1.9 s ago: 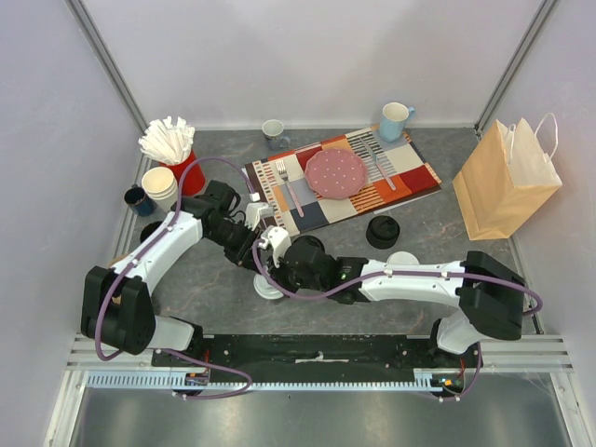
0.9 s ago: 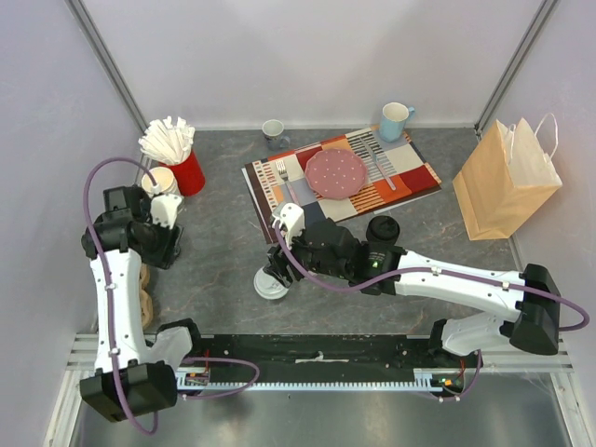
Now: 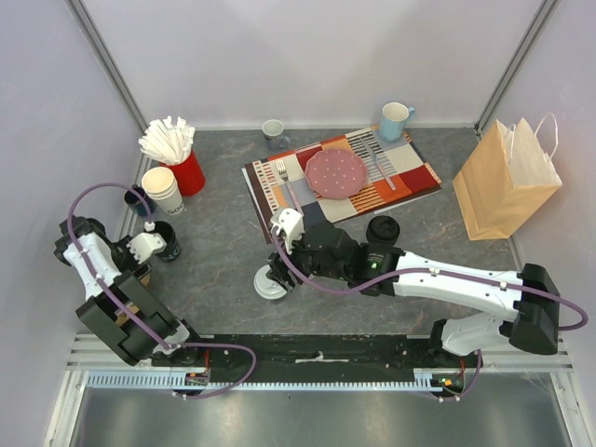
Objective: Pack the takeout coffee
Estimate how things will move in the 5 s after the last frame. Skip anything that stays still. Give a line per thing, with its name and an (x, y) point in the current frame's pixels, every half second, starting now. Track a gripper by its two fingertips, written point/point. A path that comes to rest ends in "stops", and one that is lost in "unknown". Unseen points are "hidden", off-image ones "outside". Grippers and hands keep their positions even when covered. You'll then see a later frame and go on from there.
cardboard cup carrier: (130, 291) (130, 291) (130, 291) (130, 291) (130, 291) (130, 291) (130, 291) (130, 291) (130, 291) (122, 287) (118, 273)
cardboard cup carrier: (130, 291) (130, 291) (130, 291) (130, 291) (130, 291) (130, 291) (130, 291) (130, 291) (130, 291) (121, 286) (117, 272)
robot's left gripper: (121, 273)/(132, 289) (125, 277)/(133, 292) (128, 282)/(134, 298) (130, 287)/(135, 299) (128, 286)/(132, 297) (124, 280)/(130, 295) (133, 276)/(140, 282) (138, 279)/(147, 286) (144, 284)/(144, 284) (136, 276)/(136, 276) (133, 271)/(133, 271)
robot's right gripper: (268, 273)/(282, 253) (267, 279)/(281, 258) (265, 279)/(278, 258) (265, 280)/(278, 259) (265, 280)/(278, 259) (265, 282)/(277, 261) (264, 283)/(277, 262) (264, 285)/(276, 264) (264, 286)/(276, 266) stops

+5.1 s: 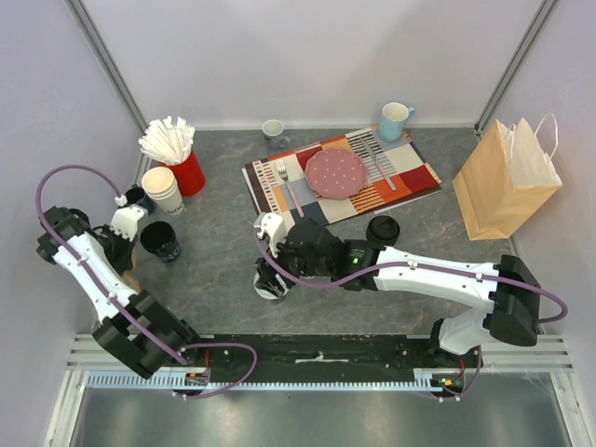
cardboard cup carrier: (117, 272) (97, 228) (166, 199) (188, 193) (196, 189) (195, 186) (193, 183) (189, 181) (203, 180) (225, 173) (254, 168)
cardboard cup carrier: (116, 271) (96, 227) (162, 199) (183, 194) (190, 190) (189, 187) (187, 184) (185, 182) (200, 181) (223, 174) (252, 169)
robot's left gripper: (130, 266)/(130, 266) (112, 212)/(112, 212) (168, 185)/(168, 185) (188, 180)/(188, 180) (182, 166)/(182, 166) (181, 164)/(181, 164) (180, 164)/(180, 164) (177, 161)/(177, 161) (180, 164)/(180, 164) (185, 167)/(193, 166) (240, 194)/(254, 210)
robot's right gripper: (257, 284)/(269, 263) (233, 263)/(247, 241) (227, 225)/(247, 202) (224, 224)/(241, 203) (225, 225)/(243, 205) (212, 233)/(229, 215) (206, 224)/(221, 211) (206, 213)/(215, 208) (222, 206)/(222, 206) (250, 198)/(250, 198) (271, 192)/(271, 192)

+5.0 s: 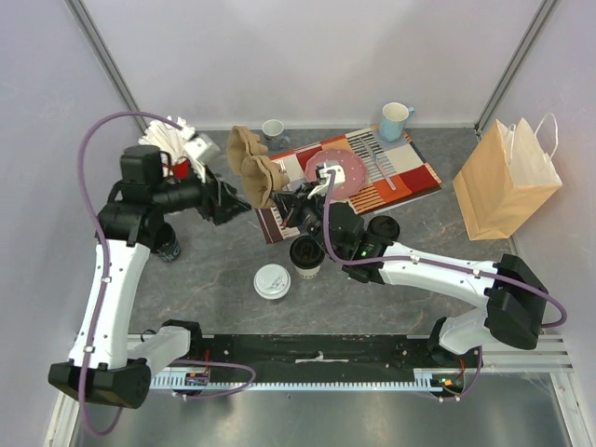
cardboard cup carrier: (256, 168) (239, 171) (237, 173) (242, 171) (250, 167) (252, 174) (240, 177) (233, 180) (236, 185) (237, 188) (236, 192)
cardboard cup carrier: (253, 169) (236, 171) (233, 172) (228, 165) (222, 155) (211, 147) (206, 143) (204, 140) (205, 138) (203, 136) (198, 131)
robot's left gripper: (236, 190)/(249, 204) (248, 202)/(258, 216) (251, 205)/(256, 213) (252, 204)/(253, 205) (241, 194)/(241, 194) (219, 176)/(219, 176) (216, 171)/(216, 171) stops
robot's right gripper: (273, 193)/(273, 193) (259, 197)/(259, 197) (258, 197)/(258, 197) (257, 200)/(257, 200) (267, 190)/(267, 190) (272, 190)/(272, 190) (253, 198)/(253, 198) (249, 196)/(250, 198) (248, 192)/(255, 205) (239, 187)/(250, 208) (222, 191)/(236, 210)

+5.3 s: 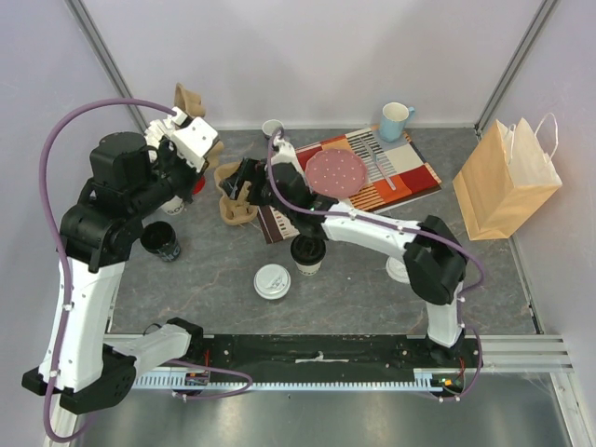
cardboard cup carrier: (196, 128) (196, 130) (197, 132) (200, 134) (199, 134) (200, 134) (201, 132) (201, 131) (203, 131) (209, 133) (216, 137)
stack of white lids: (402, 267) (402, 267) (405, 267) (412, 267) (437, 268) hidden (455, 269) stops
stack of black lids: hidden hidden (383, 232) (383, 232) (383, 232) (383, 232) (396, 228) (418, 221) (427, 219) stops
robot's left gripper: (207, 161)/(207, 161) (204, 164)/(204, 164) (207, 167)/(207, 167) (210, 168)/(210, 168) (207, 169)/(207, 169) (210, 168)/(210, 168) (211, 165)/(211, 165) (211, 164)/(211, 164) (211, 165)/(211, 165) (217, 166)/(217, 166) (222, 168)/(222, 168)
robot's right gripper: (224, 182)/(251, 186) (345, 155)/(379, 146) (375, 261)/(375, 261) (391, 266)/(391, 266) (436, 260)/(436, 260) (369, 232)/(369, 232) (367, 240)/(367, 240) (412, 230)/(412, 230) (383, 182)/(411, 176) (482, 155)/(525, 163) (492, 168)/(521, 170)

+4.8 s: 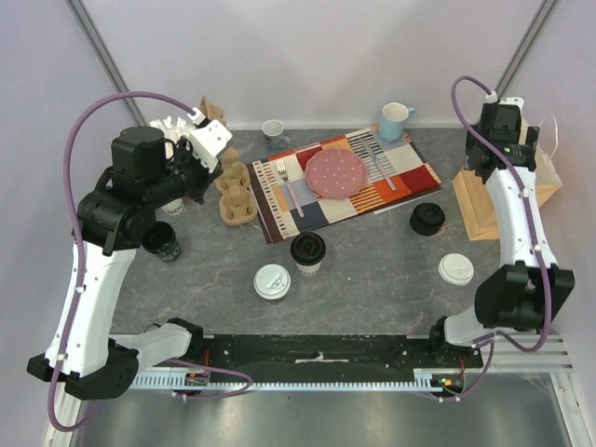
brown paper bag: (507, 182) (513, 179) (459, 143) (426, 210) (414, 246) (401, 249) (386, 248) (346, 243) (349, 247) (406, 221) (398, 239)
cardboard cup carrier: (216, 137) (216, 137) (223, 138) (234, 143) (242, 146) (262, 153) (290, 171) (283, 172) (280, 175) (273, 168) (271, 167)
coffee cup with white lid: (272, 281) (272, 281) (272, 281) (272, 281) (272, 281) (272, 281) (272, 281) (270, 282) (255, 284) stops
coffee cup with black lid: (307, 253) (307, 253) (307, 253) (307, 253) (307, 253) (307, 253) (307, 253) (272, 248) (240, 248) stops
robot's left gripper: (222, 168)/(222, 168) (222, 168)/(222, 168) (225, 169)/(225, 169) (237, 171)/(237, 171) (239, 171)/(239, 171) (265, 182)/(265, 182) (278, 200)/(278, 200) (265, 218)/(265, 218) (264, 222)/(264, 222) (261, 216)/(261, 216) (259, 214)/(259, 214)
robot's right gripper: (486, 165)/(524, 167) (504, 168)/(504, 168) (466, 125)/(466, 125) (426, 204)/(426, 204) (409, 235)/(409, 235) (381, 236)/(390, 238) (357, 225)/(387, 213) (357, 237)/(379, 223) (374, 233)/(374, 233) (396, 210)/(396, 210) (366, 250)/(371, 247)

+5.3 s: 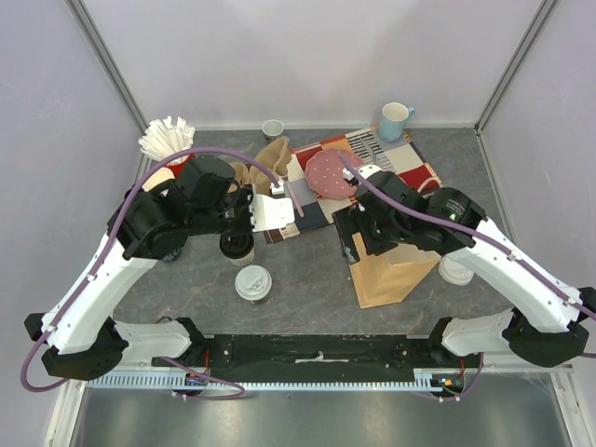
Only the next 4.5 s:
brown paper bag: (391, 251) (358, 256) (344, 249) (366, 239) (387, 229) (387, 227) (388, 227) (389, 231) stops
robot's right gripper: (344, 252)/(378, 237) (341, 244)/(375, 228) (343, 249)/(365, 236) (370, 229)/(370, 229) (368, 224)/(368, 224) (360, 234)/(365, 231) (353, 246)/(382, 230) (354, 244)/(389, 230) (350, 247)/(383, 235) (358, 243)/(392, 232)

